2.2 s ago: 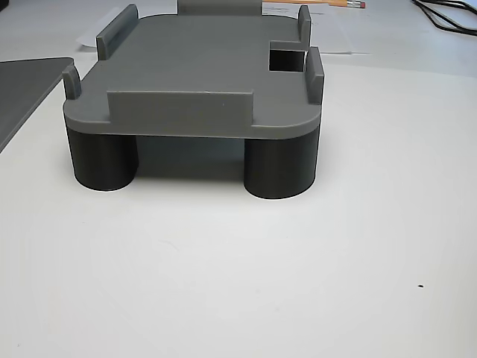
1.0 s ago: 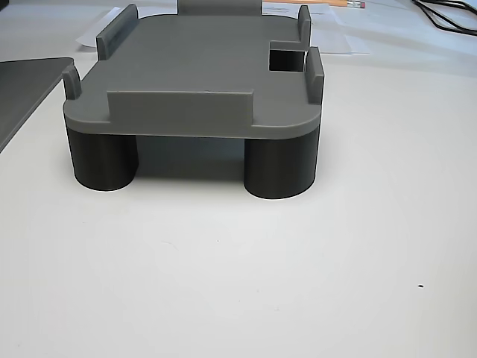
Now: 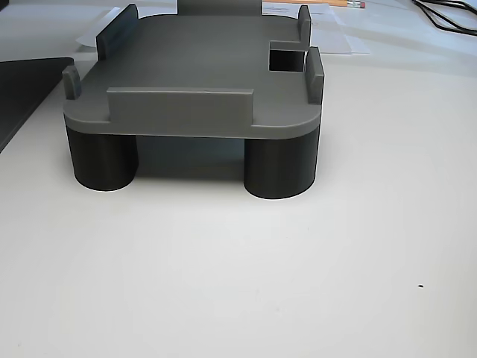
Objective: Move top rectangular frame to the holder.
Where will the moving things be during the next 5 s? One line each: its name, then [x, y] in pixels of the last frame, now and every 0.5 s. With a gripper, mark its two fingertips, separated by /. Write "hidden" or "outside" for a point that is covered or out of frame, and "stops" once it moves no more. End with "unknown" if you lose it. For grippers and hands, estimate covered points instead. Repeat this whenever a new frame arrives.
black rectangular frame with tan tape: hidden hidden [216, 10] [210, 17] [205, 25] [202, 32] [201, 36] [200, 43] [201, 53] [202, 57] [202, 57]
black robot gripper: outside outside [99, 40]/[117, 36] [92, 44]/[112, 42] [86, 49]/[107, 47] [84, 55]/[106, 53] [82, 57]/[106, 54] [81, 57]/[107, 55] outside outside outside

